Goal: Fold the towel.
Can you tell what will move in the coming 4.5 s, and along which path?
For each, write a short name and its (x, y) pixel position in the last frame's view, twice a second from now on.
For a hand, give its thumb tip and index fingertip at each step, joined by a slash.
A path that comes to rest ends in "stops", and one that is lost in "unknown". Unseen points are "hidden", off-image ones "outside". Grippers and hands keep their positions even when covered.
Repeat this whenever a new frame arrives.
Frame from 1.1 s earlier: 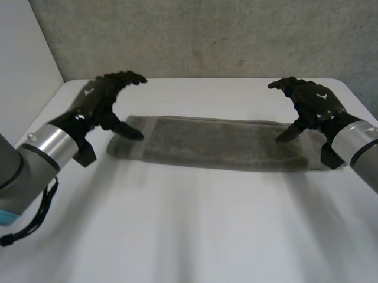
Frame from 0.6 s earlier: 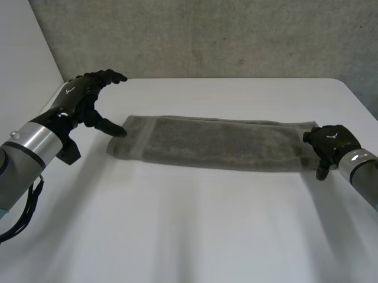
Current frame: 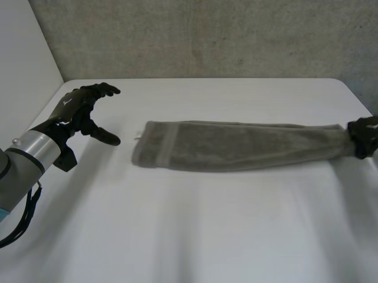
gray towel: (237, 145) (225, 147) (212, 148) (202, 149) (202, 149) (199, 149) (196, 149) (210, 156) (207, 163) (206, 167)
left hand: (119, 142)/(119, 92) (133, 145)/(137, 95) (148, 149)/(155, 97) (163, 153)/(174, 102) (181, 159)/(194, 118) (164, 156)/(173, 116) (148, 153)/(152, 114) (147, 150)/(150, 107) (148, 137)/(149, 92) (158, 121)/(158, 73)
right hand: (360, 156)/(350, 128) (321, 169)/(305, 135) (282, 182)/(259, 142) (251, 191)/(225, 148) (251, 183)/(232, 150) (252, 181)/(236, 152) (253, 179)/(240, 154) (252, 174)/(240, 152) (196, 157)/(180, 135) (211, 159)/(189, 131)

